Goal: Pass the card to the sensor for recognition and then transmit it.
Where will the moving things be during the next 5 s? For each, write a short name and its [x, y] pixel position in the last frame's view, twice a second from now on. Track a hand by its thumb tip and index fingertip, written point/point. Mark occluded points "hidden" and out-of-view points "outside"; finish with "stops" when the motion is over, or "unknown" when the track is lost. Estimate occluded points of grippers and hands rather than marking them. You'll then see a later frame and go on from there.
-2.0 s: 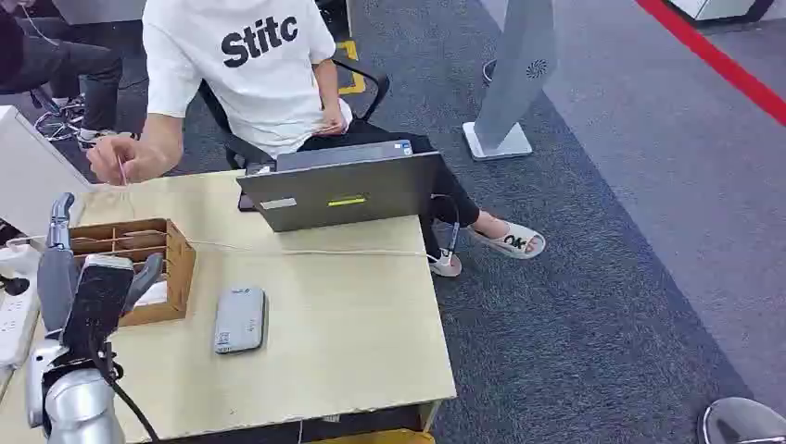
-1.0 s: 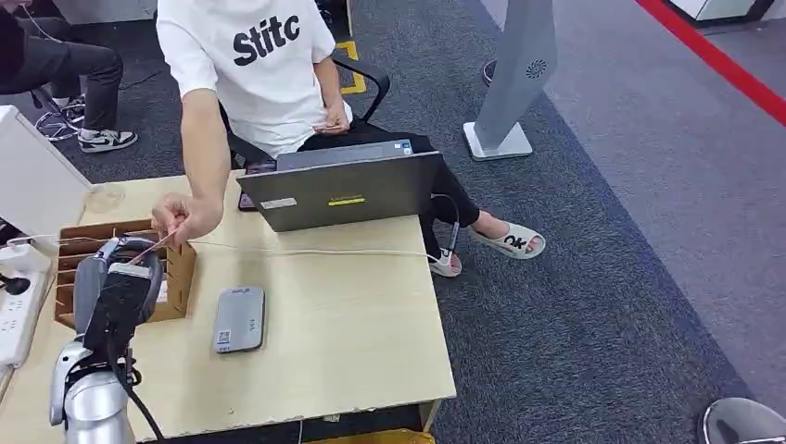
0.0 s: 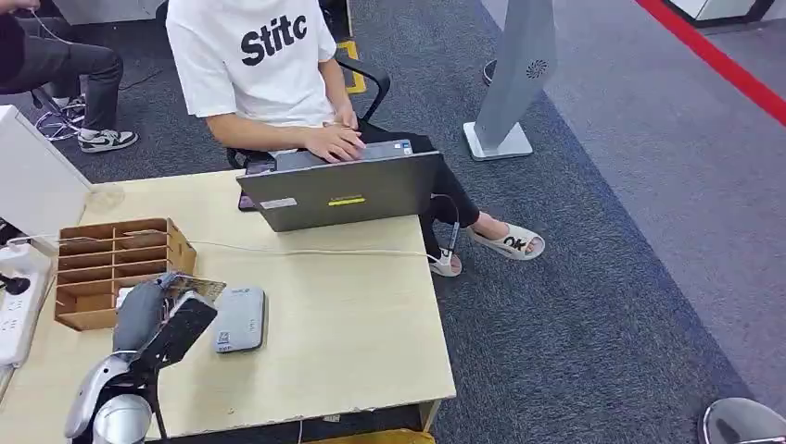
yellow printed card: [198, 289] [204, 299] [208, 303] [210, 304] [173, 254] [161, 207] [232, 166] [303, 126] hidden hidden hidden
five-fingered robot hand: [181, 287]/[176, 276] [199, 302]/[192, 287] [208, 309]/[201, 292] [212, 310]/[204, 292] [172, 263]/[159, 246] [140, 243]/[121, 216] [148, 261]/[121, 212] [156, 280]/[121, 207] [151, 315]/[111, 233] [97, 291]/[53, 218] [79, 262]/[28, 193]
human hand on the left: [346, 144]/[365, 146] [345, 143]/[363, 145] [344, 141]/[362, 143] [343, 138]/[361, 139] [234, 163]/[246, 169] [109, 197]/[113, 207] [200, 157]/[205, 160] [291, 116]/[297, 114] [313, 121]/[325, 128] [317, 127]/[330, 136] [287, 136]/[297, 145]
human hand on the right: [338, 123]/[336, 130] [342, 123]/[337, 127] [344, 123]/[339, 127] [345, 123]/[342, 129] [345, 123]/[348, 131] [339, 122]/[339, 130] [334, 121]/[329, 128] [329, 119]/[320, 126] [319, 122]/[316, 132] stops

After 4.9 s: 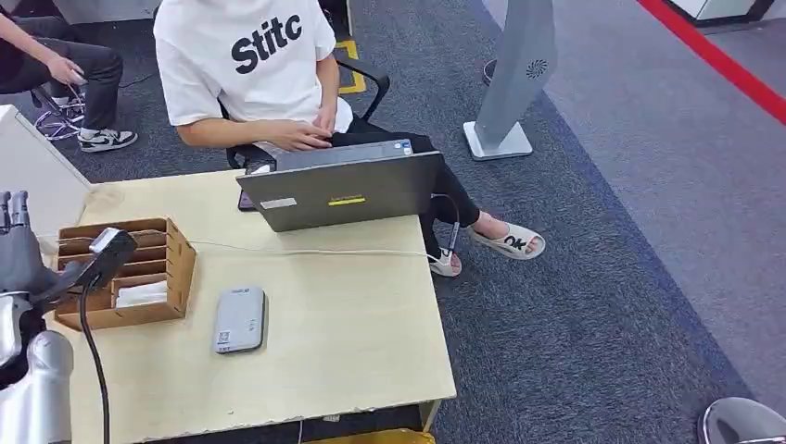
yellow printed card: hidden hidden [203, 126] [86, 244] hidden hidden hidden hidden hidden hidden [141, 237]
five-fingered robot hand: [74, 265]/[22, 194] [99, 251]/[50, 191] [143, 245]/[101, 192] [157, 248]/[120, 196] [160, 252]/[124, 200] [160, 254]/[122, 203] [159, 249]/[122, 199] [162, 246]/[126, 196] [156, 242]/[119, 193] [145, 242]/[122, 211] [136, 243]/[125, 226]
human hand on the left: [317, 130]/[330, 139] [166, 162]/[161, 168] [177, 134]/[176, 144] [76, 239]/[74, 251] [62, 287]/[54, 302] [64, 291]/[55, 308] [80, 199]/[61, 208] [121, 210]/[92, 211] [105, 221]/[61, 233] [96, 224]/[51, 241] [95, 226]/[51, 244]
human hand on the right: [316, 124]/[314, 136] [310, 126]/[300, 133] [263, 118]/[255, 130] [263, 123]/[258, 136] [270, 127]/[266, 139] [273, 131]/[270, 142] [279, 129]/[275, 141] [293, 136]/[290, 147] stops

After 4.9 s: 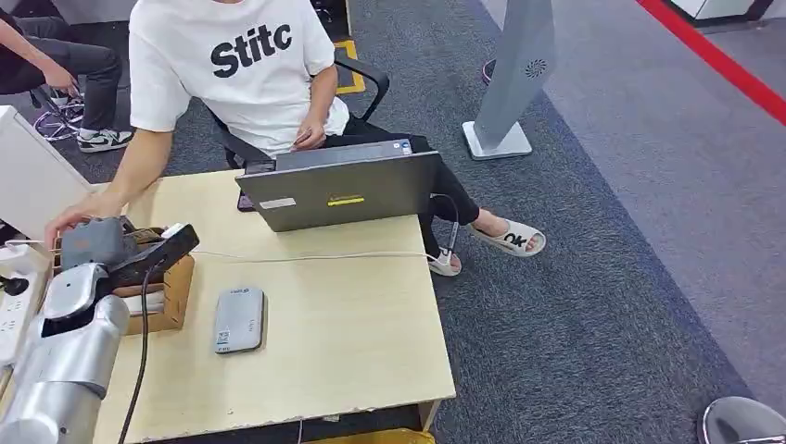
yellow printed card: [141, 237] [141, 237] [151, 294] [188, 321] [198, 329] [198, 329] [198, 329] [198, 329] [198, 329] [198, 329] [205, 310]
yellow printed card: hidden hidden hidden [150, 399] [150, 399] [150, 399] [150, 399] hidden hidden [176, 162] [209, 231]
five-fingered robot hand: [136, 243]/[125, 226] [134, 242]/[123, 226] [59, 174]/[49, 148] [39, 167]/[27, 139] [52, 175]/[2, 132] [114, 207]/[60, 125] [140, 228]/[93, 150] [188, 266]/[158, 191] [230, 302]/[217, 229] [228, 307]/[217, 233] [215, 337]/[209, 263]
human hand on the left: [95, 226]/[50, 244] [96, 227]/[53, 244] [102, 228]/[53, 238] [121, 192]/[104, 198] [254, 115]/[250, 124] [85, 262]/[74, 267] [86, 259]/[74, 270] [104, 345]/[94, 361] [130, 417]/[125, 435] [177, 166]/[189, 186] [205, 235]/[199, 249]
human hand on the right: [297, 137]/[295, 148] [296, 137]/[293, 148] [296, 137]/[293, 148] [298, 137]/[294, 147] [255, 109]/[249, 121] [284, 119]/[275, 135] [303, 119]/[297, 135] [305, 118]/[300, 132] [305, 117]/[302, 130] [301, 115]/[293, 126] [310, 102]/[303, 114]

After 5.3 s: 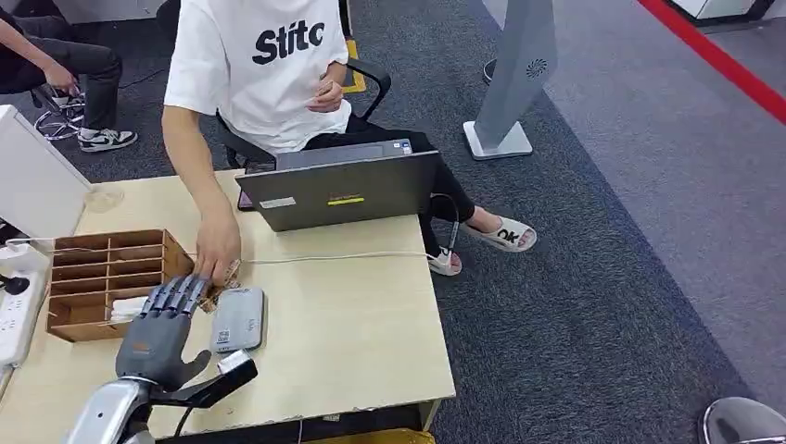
yellow printed card: [209, 298] [212, 296] [214, 282] hidden hidden [293, 109] [293, 120] [294, 124] [295, 128] [295, 131] [295, 134]
yellow printed card: [228, 272] [227, 276] hidden hidden hidden [292, 107] [293, 120] [294, 124] [245, 142] [182, 163] [119, 184]
five-fingered robot hand: [206, 354]/[204, 281] [169, 357]/[165, 285] [119, 350]/[95, 281] [125, 347]/[101, 279] [132, 347]/[108, 280] [133, 342]/[118, 292] [129, 327]/[125, 306] [128, 319]/[122, 300] [109, 299]/[90, 266] [86, 276]/[50, 225] [62, 254]/[10, 184]
human hand on the left: [222, 277]/[205, 287] [217, 287]/[203, 313] [222, 277]/[216, 288] [263, 164]/[262, 173] [287, 97]/[289, 105] [252, 121]/[251, 131] [187, 174]/[179, 187] [152, 223]/[138, 236] [131, 220]/[119, 231] [114, 203]/[106, 214] [97, 186]/[92, 196]
human hand on the right: [316, 94]/[308, 107] [314, 97]/[307, 110] [309, 99]/[302, 113] [296, 99]/[286, 114] [289, 99]/[280, 115] [291, 104]/[282, 118] [290, 114]/[280, 124] [291, 119]/[283, 129] [292, 123]/[283, 132] [293, 126]/[283, 135] [295, 129]/[283, 138]

